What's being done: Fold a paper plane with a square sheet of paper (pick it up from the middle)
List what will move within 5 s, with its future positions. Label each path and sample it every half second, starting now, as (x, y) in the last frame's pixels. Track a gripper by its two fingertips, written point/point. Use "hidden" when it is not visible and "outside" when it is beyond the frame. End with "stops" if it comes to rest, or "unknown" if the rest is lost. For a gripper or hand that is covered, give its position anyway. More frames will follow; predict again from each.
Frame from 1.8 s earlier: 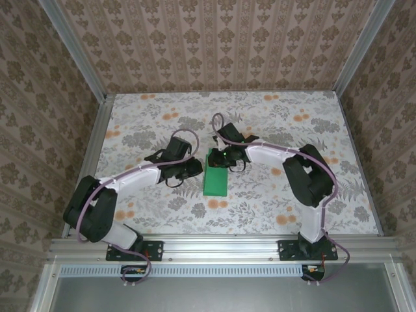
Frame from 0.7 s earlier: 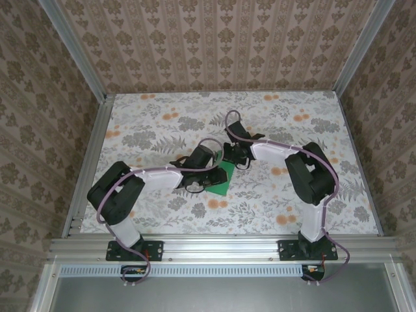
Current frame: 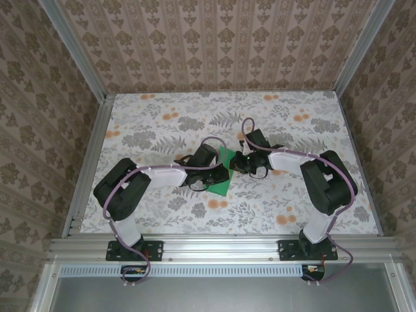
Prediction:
robot's right gripper: (230, 168)/(231, 168) (228, 171)/(229, 172) (228, 171)/(229, 172) (230, 172)/(231, 172) (231, 173)/(231, 173) (232, 169)/(232, 169) (232, 164)/(232, 165) (232, 157)/(232, 157) (234, 149)/(234, 149) (239, 149)/(239, 149) (232, 161)/(233, 161)

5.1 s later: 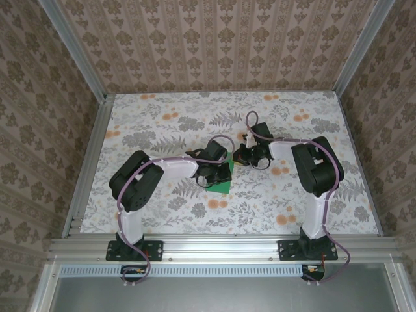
robot's left gripper: (228, 180)/(229, 180) (227, 172)/(230, 172) (232, 174)/(232, 173) (232, 177)/(233, 177) (232, 185)/(233, 185) (231, 191)/(232, 191) (222, 183)/(226, 182) (176, 171)/(191, 163) (160, 176)/(176, 165) (165, 182)/(181, 171) (180, 188)/(194, 181)
robot's right gripper: (232, 161)/(232, 161) (232, 161)/(232, 161) (232, 161)/(232, 161) (232, 161)/(232, 161) (232, 161)/(232, 161) (232, 161)/(232, 161) (230, 159)/(232, 160) (224, 154)/(235, 156) (214, 174)/(229, 170) (213, 186)/(225, 185) (214, 170)/(226, 170)

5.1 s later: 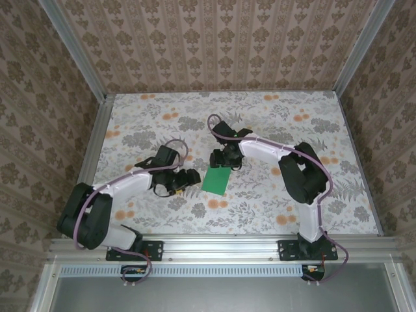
robot's left gripper: (184, 188)/(198, 182) (197, 188)/(210, 182) (200, 189)/(215, 182) (203, 187)/(218, 181) (205, 182)/(219, 177) (203, 187)/(218, 183) (206, 184)/(219, 180) (203, 181)/(216, 177) (203, 185)/(217, 182) stops

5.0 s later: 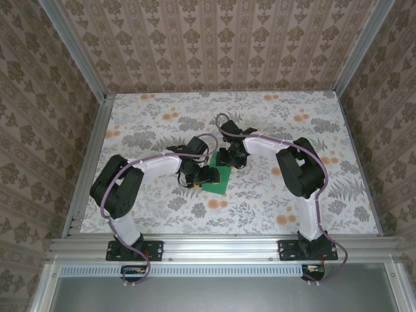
robot's left gripper: (201, 185)/(216, 183) (205, 185)/(217, 183) (202, 185)/(214, 182) (206, 185)/(218, 182) (208, 182)/(216, 180) (209, 179)/(216, 177) (210, 172)/(217, 170) (211, 170)/(217, 167) (207, 185)/(209, 183) (209, 181)/(214, 179) (216, 172)/(222, 169)

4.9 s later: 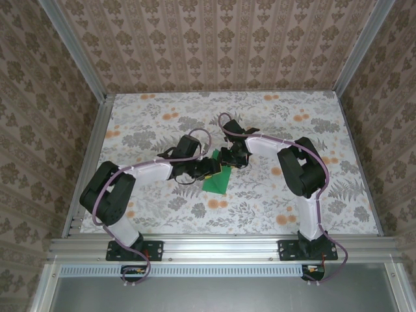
robot's right gripper: (221, 165)/(230, 166) (222, 165)/(230, 166) (222, 165)/(230, 166) (222, 165)/(229, 166) (222, 164)/(229, 166) (228, 173)/(234, 174) (222, 178)/(229, 180) (222, 179)/(225, 180) (227, 179)/(227, 180) stops

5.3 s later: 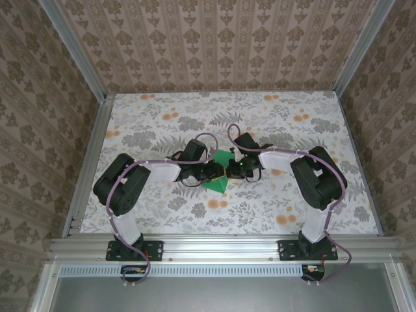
robot's right gripper: (228, 176)/(228, 176) (228, 176)/(228, 176) (227, 175)/(228, 175) (227, 175)/(228, 175) (230, 170)/(233, 170) (225, 186)/(227, 187) (221, 188)/(223, 188) stops

